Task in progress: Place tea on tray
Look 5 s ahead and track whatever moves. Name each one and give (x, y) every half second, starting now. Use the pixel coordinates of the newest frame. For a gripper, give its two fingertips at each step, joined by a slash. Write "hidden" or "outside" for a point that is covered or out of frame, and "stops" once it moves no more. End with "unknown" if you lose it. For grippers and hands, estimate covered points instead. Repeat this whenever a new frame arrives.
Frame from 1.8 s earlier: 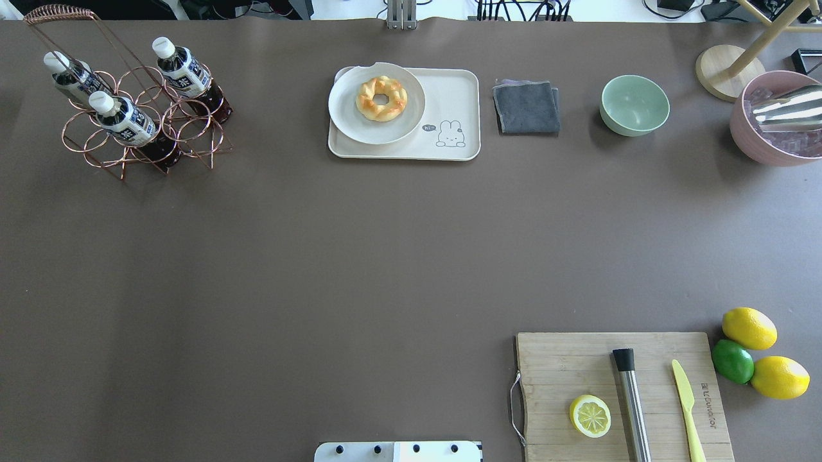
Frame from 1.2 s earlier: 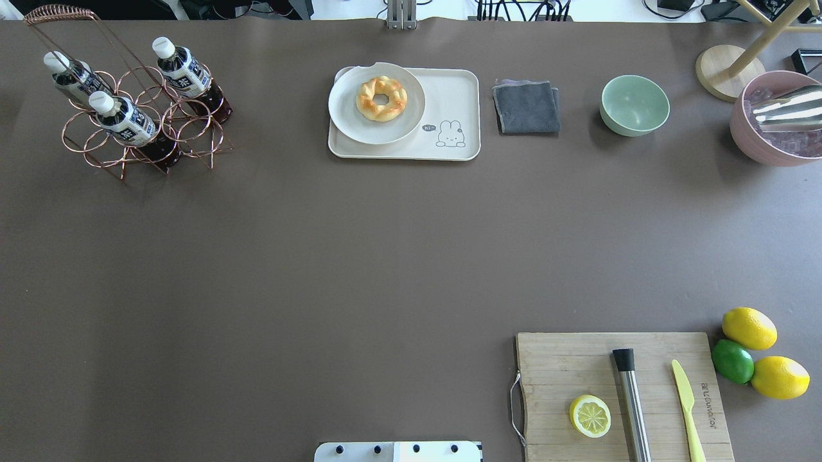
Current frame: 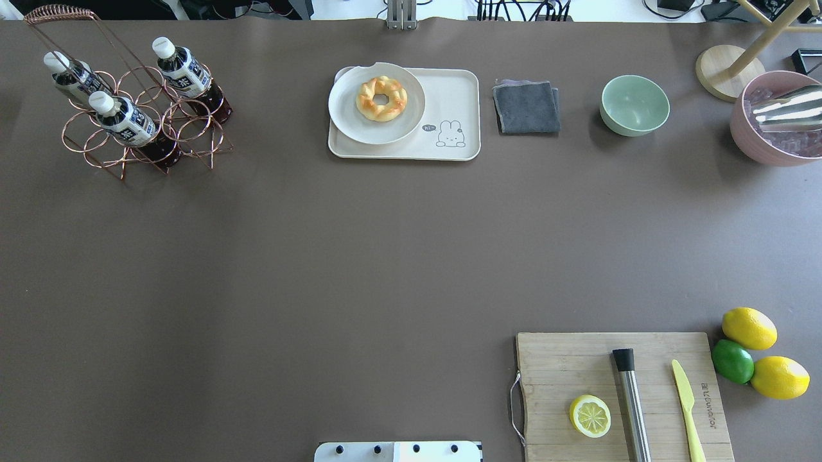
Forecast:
tea bottle with white cap: (136, 132) (136, 132) (136, 132) (136, 132) (136, 132) (136, 132) (136, 132) (136, 132) (135, 129) (131, 123) (100, 93)
robot's left gripper: outside outside outside/(47, 147) (38, 115)/(93, 115) (47, 106)/(101, 109) (66, 97)/(118, 99) (78, 95)/(123, 97) (83, 100)/(121, 102) (95, 109)/(119, 109) (91, 100)/(110, 100) (47, 62)/(66, 62)

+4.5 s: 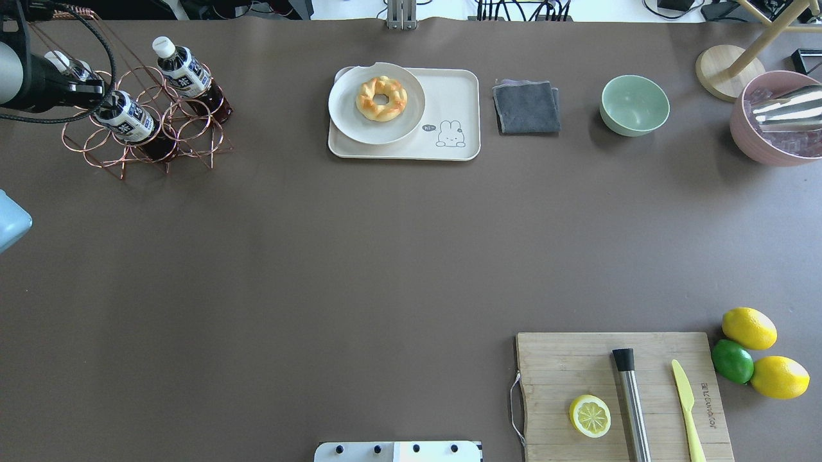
tea bottle with white cap: (134, 126) (103, 96) (75, 91) (80, 119) (175, 145) (290, 179) (368, 200) (387, 211) (395, 221) stops
robot's left gripper: (93, 102)/(112, 102) (53, 66)/(72, 66) outside/(19, 44) outside/(15, 82) (110, 100)/(135, 102) (256, 150)/(281, 153) (353, 167)/(376, 171) (381, 187)/(402, 191) (380, 195)/(401, 198) stops

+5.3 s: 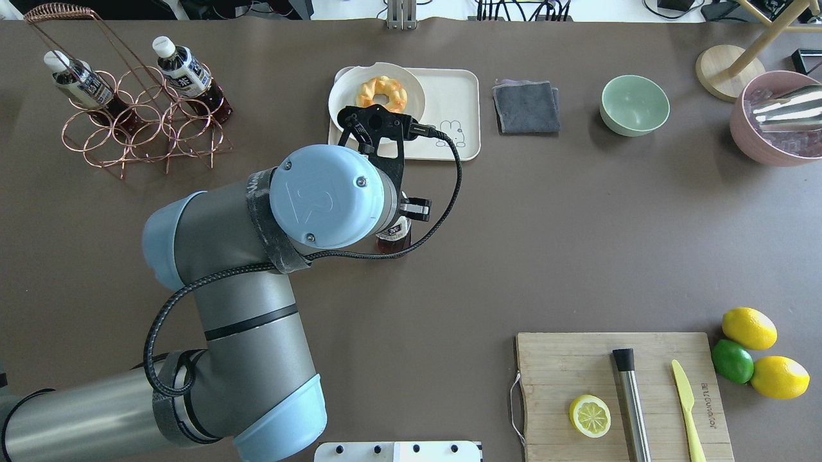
robot's left gripper: (378, 202)/(398, 205) (378, 207)/(402, 211) (372, 200)/(415, 209) (293, 160)/(340, 168) (191, 133)/(241, 146) (149, 127)/(198, 140) (70, 114)/(121, 133) (9, 109)/(62, 132) (3, 112)/(57, 134) (0, 114)/(55, 137) outside/(51, 141)
robot's right gripper: outside outside outside (787, 131)/outside (647, 154)/(694, 151) (520, 172)/(577, 174) (425, 201)/(490, 201) (370, 209)/(433, 208) (352, 211)/(411, 210) (356, 206)/(406, 205) (369, 200)/(408, 198)

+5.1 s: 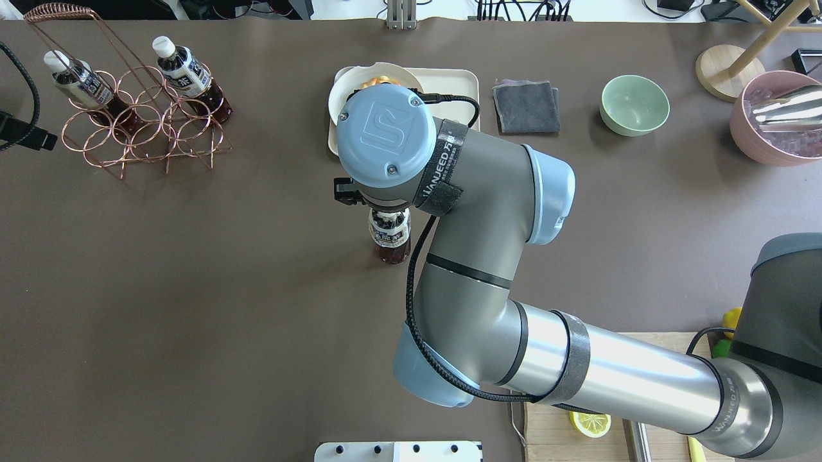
tea bottle with white cap: (390, 230) (391, 224) (396, 212) (429, 147) (447, 98) (456, 74) (460, 79) stops
robot's left gripper: outside/(50, 142) outside/(50, 143) outside/(44, 148) outside/(4, 157) outside outside outside outside outside outside outside
robot's right gripper: (369, 201)/(408, 199) (368, 205)/(403, 204) (378, 187)/(399, 186) (410, 119)/(432, 120) (448, 47)/(467, 48) (452, 30)/(470, 31) (456, 41)/(474, 41) (453, 50)/(472, 51) (432, 35)/(483, 37) (505, 32)/(564, 34) (684, 76)/(744, 69)

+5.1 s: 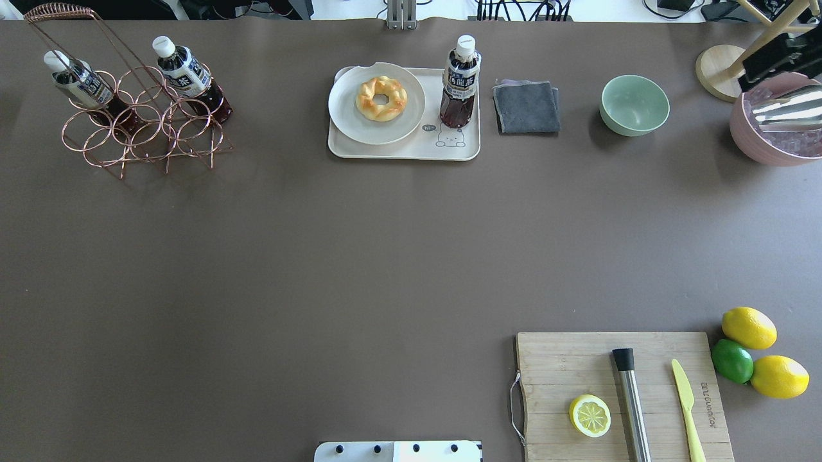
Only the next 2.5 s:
robot's right gripper: (732, 87)/(792, 76) outside outside outside outside outside

